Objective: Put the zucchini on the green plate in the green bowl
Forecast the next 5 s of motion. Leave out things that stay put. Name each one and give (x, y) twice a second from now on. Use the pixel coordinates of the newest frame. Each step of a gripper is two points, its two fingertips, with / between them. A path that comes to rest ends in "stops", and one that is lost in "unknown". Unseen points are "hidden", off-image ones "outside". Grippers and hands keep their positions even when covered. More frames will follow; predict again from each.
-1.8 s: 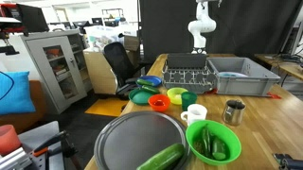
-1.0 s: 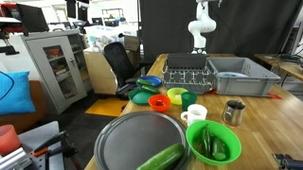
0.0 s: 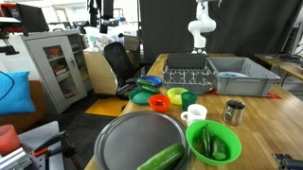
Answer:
gripper: (105, 33)/(94, 27) (119, 54)/(114, 46) (119, 52)/(114, 44) (132, 65)/(129, 56) (142, 78)/(144, 70) (142, 77)/(144, 69) (139, 82)/(140, 74) (145, 91)/(149, 83) (147, 93)/(152, 86) (150, 90)/(153, 88) (150, 90)/(153, 87)

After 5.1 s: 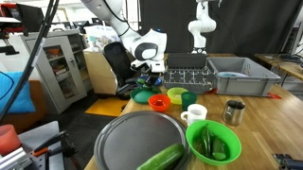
dark green zucchini: (152, 88) (152, 86) (149, 81) (144, 79) (153, 79) (154, 78) (167, 79) (196, 85) (229, 109) (218, 130) (215, 136)
gripper: (150, 90)/(153, 87) (150, 88)/(153, 85) (147, 83)/(150, 81) (142, 81)/(146, 78) (151, 81)/(156, 79) (152, 78)/(158, 75) (159, 76)/(165, 73) (193, 83)/(202, 80) (228, 107)/(238, 105) (216, 129)/(225, 130) (214, 130)/(225, 132)

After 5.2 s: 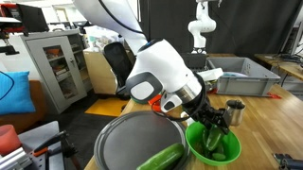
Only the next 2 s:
gripper: (211, 128)/(226, 132) (203, 109)/(225, 110) (188, 101)/(209, 99) (163, 93)/(182, 90) (147, 111)/(167, 109)

